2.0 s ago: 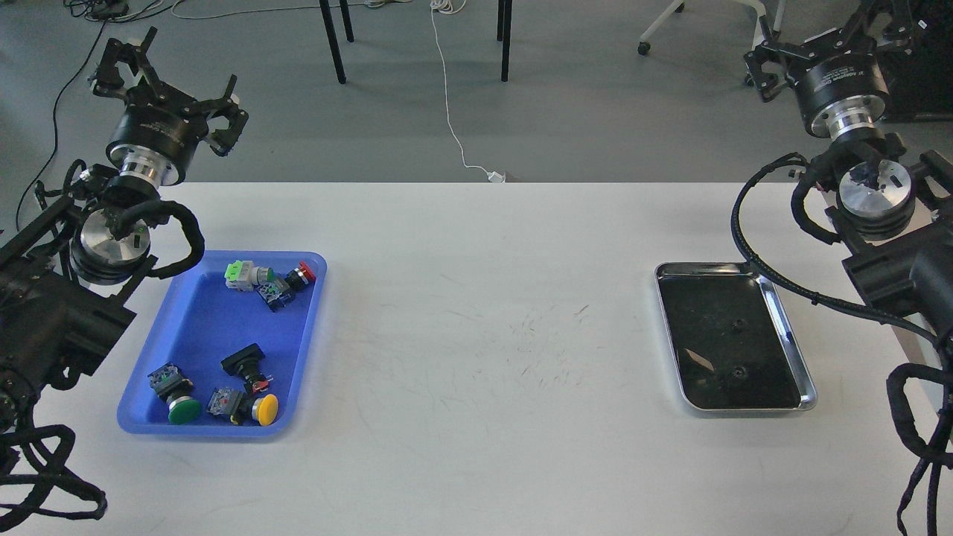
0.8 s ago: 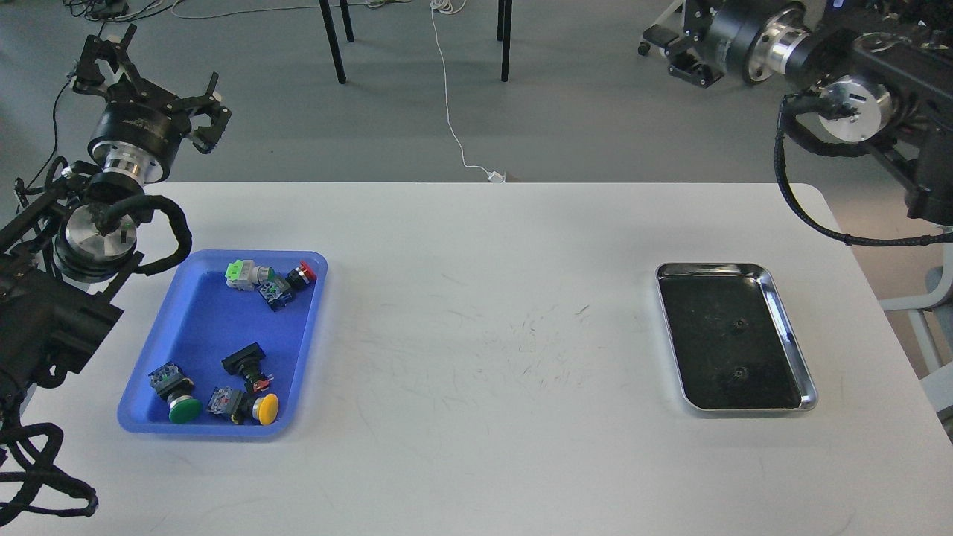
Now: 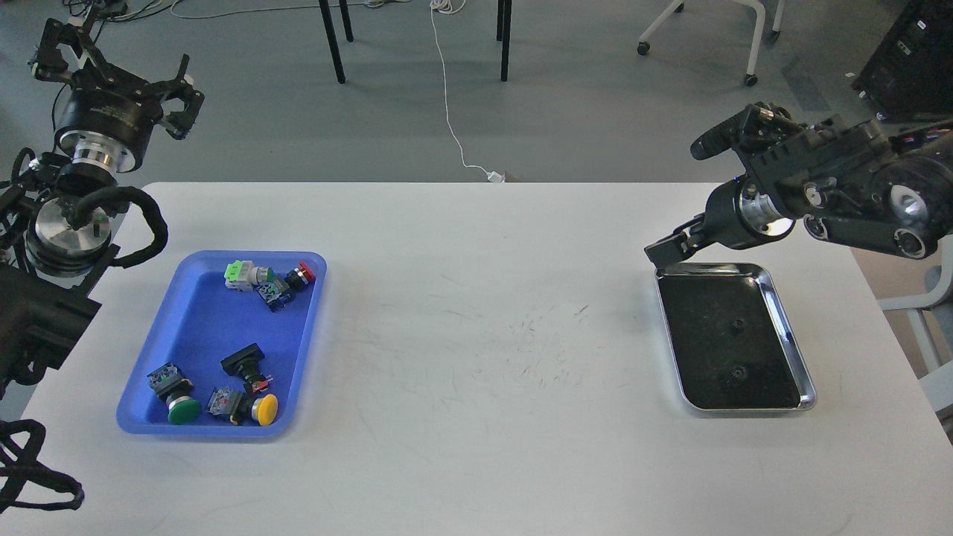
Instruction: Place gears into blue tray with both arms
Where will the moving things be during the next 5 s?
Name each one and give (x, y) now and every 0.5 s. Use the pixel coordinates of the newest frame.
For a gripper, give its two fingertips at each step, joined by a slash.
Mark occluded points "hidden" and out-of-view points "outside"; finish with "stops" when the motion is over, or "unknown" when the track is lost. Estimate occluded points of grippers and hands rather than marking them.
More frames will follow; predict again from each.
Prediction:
small black gear: (739, 323) (739, 323) (739, 323) (739, 323) (736, 323) (672, 305) (547, 342) (487, 360) stops
robot's left gripper: (96, 18)/(178, 58) (96, 18)/(178, 59) (104, 22)/(185, 62) (104, 22)/(185, 63) (88, 17)/(171, 59) (81, 15)/(165, 57) (50, 5)/(138, 49) outside/(115, 44) outside/(107, 40) outside/(227, 34) (398, 9)/(391, 77)
robot's right gripper: (654, 254)/(696, 229) (729, 327)/(758, 307) (721, 331)/(745, 316) (725, 325)/(748, 311) (731, 328)/(736, 324) (662, 269)/(666, 267) (484, 336)/(488, 333) (474, 373)/(494, 356) (449, 284)/(491, 265) (629, 16)/(641, 67) outside/(741, 48)

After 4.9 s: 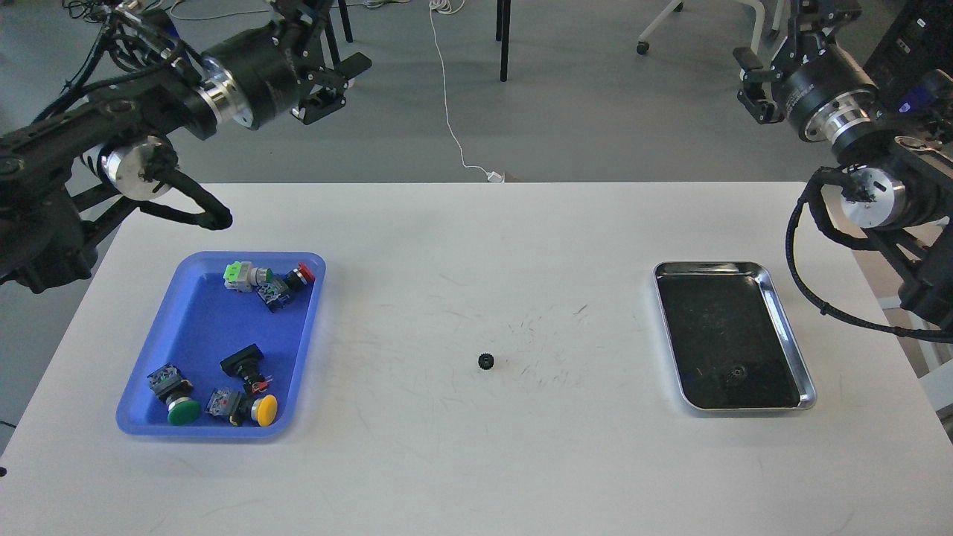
small black gear: (487, 360) (487, 360) hidden (487, 360) (483, 355) (404, 317) (239, 315) (216, 325) stops
robot's left gripper: outside/(370, 62) (529, 198)/(485, 193) (529, 358)/(508, 315) (499, 369)/(487, 346) (483, 363)/(480, 358) (383, 278)/(379, 273) (222, 309)/(216, 306) (231, 329)/(196, 314) (230, 151)/(194, 176) outside/(264, 57) outside/(257, 44)
robot's right gripper: outside/(740, 46) (850, 59)/(778, 110) (839, 116)/(766, 155) (841, 122)/(767, 159) (838, 117)/(763, 154) (841, 115)/(766, 153) (832, 112)/(757, 149) (835, 110)/(760, 148) (875, 76)/(793, 122) (845, 17)/(804, 90) (694, 165)/(739, 172)

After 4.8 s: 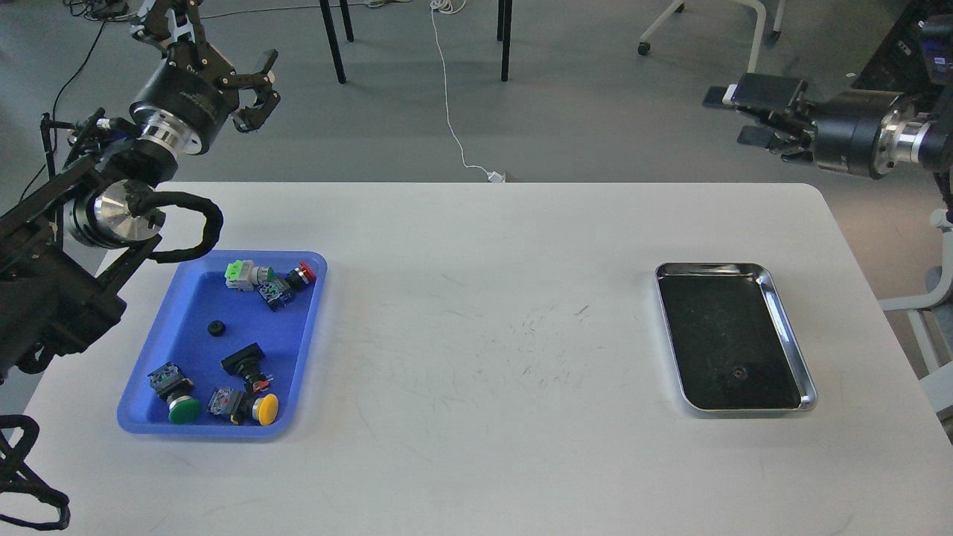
small black gear: (739, 372) (739, 372) (739, 372) (739, 372) (709, 341) (565, 327) (506, 344) (488, 359) stops
robot's left gripper: outside/(268, 51) outside/(254, 51) (189, 11)/(254, 69) (187, 18)/(252, 75) (180, 16)/(245, 74) (148, 5)/(216, 65) (132, 0)/(202, 61) outside/(192, 59) outside/(193, 37) (406, 87)/(389, 127) (574, 305)/(535, 263)
robot's right gripper: (717, 83)/(742, 125) (712, 278)/(749, 255) (730, 353)/(752, 329) (730, 384)/(740, 373) (718, 365)/(725, 357) (555, 317)/(562, 309) (483, 357)/(489, 348) (478, 373)/(497, 349) (492, 184)/(533, 180) (717, 48)/(717, 97) (815, 116)/(772, 173)

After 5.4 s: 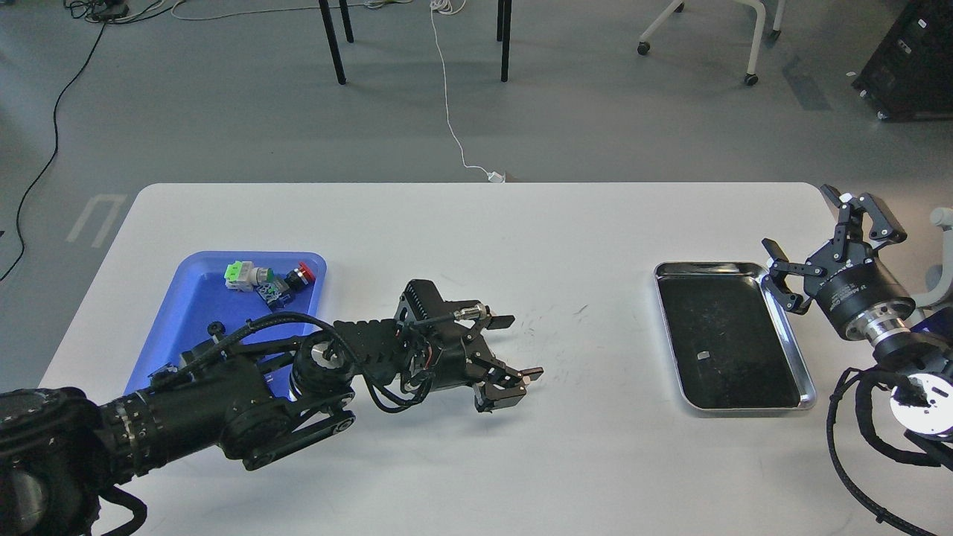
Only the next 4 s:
small black gear: hidden (487, 358) (458, 346) (299, 285) (260, 324) stops
robot's left gripper: (543, 368)/(518, 326) (505, 366)/(493, 346) (477, 351)/(471, 343) (296, 288)/(288, 283) (268, 324)/(259, 318) (271, 333)/(239, 311) (251, 169)/(208, 174) outside/(214, 40) (164, 5)/(235, 54)
robot's right gripper: (826, 186)/(771, 235) (827, 183)/(767, 230) (827, 178)/(766, 225) (826, 169)/(764, 216) (823, 169)/(761, 217) (823, 170)/(760, 217) (830, 125)/(763, 175) outside/(826, 35) outside/(788, 28)

